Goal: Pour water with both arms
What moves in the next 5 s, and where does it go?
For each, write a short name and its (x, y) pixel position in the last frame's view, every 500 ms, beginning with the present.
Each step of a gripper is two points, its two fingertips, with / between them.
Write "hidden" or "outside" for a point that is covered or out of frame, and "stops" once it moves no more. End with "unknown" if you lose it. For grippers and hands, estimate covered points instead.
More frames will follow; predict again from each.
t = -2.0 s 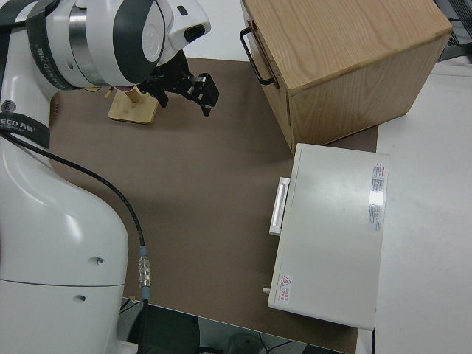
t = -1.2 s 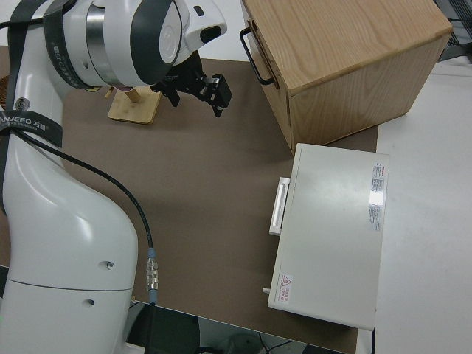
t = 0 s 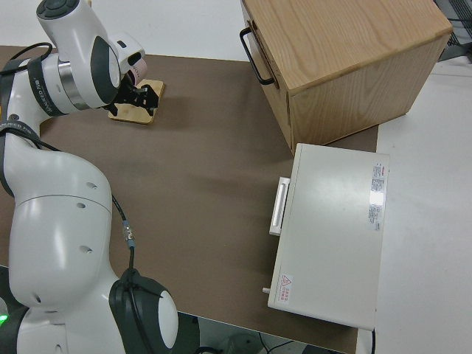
pink mug: (131, 72) (131, 72) (131, 72) (130, 72) (130, 72) (130, 72) (135, 73) (143, 73) (154, 77) (158, 97) (142, 138)
robot's right gripper: (151, 113)/(118, 113) (149, 95)/(119, 99) (154, 78)/(127, 86) (147, 72)/(134, 77) (143, 70)/(134, 74) (140, 70)/(139, 71) (143, 69)/(142, 70) (149, 69)/(148, 70) (164, 70)/(162, 71) (179, 88)/(178, 89) (151, 137)/(150, 137)

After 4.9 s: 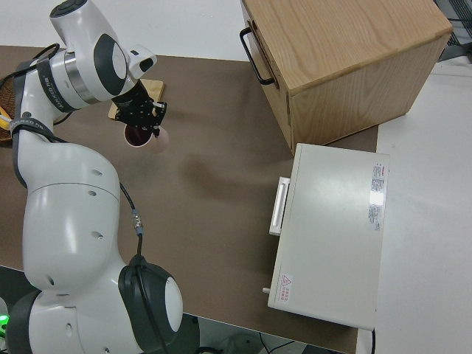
pink mug: (146, 136) (114, 146) (82, 155) (52, 164) stops
robot's left gripper: outside outside outside outside outside outside outside outside (2, 181)/outside (21, 188)/(8, 183) (22, 190)/(8, 185)
robot's right gripper: (160, 132)/(158, 132) (90, 160)/(88, 160) (66, 167)/(65, 166) (58, 173)/(57, 172) (61, 174)/(50, 168) (60, 157)/(35, 143) (115, 128)/(87, 117) (180, 122)/(145, 118) (203, 123)/(164, 119) (198, 113)/(159, 109) (198, 112)/(158, 108)

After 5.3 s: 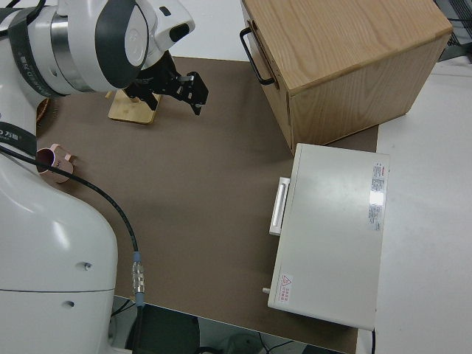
robot's left gripper: (22, 190)/(9, 185) (22, 191)/(9, 186) (19, 188)/(6, 183) (20, 186)/(6, 181) (16, 184)/(2, 179) (15, 185)/(1, 180) (13, 179)/outside (17, 177)/(2, 172) (14, 178)/outside outside outside

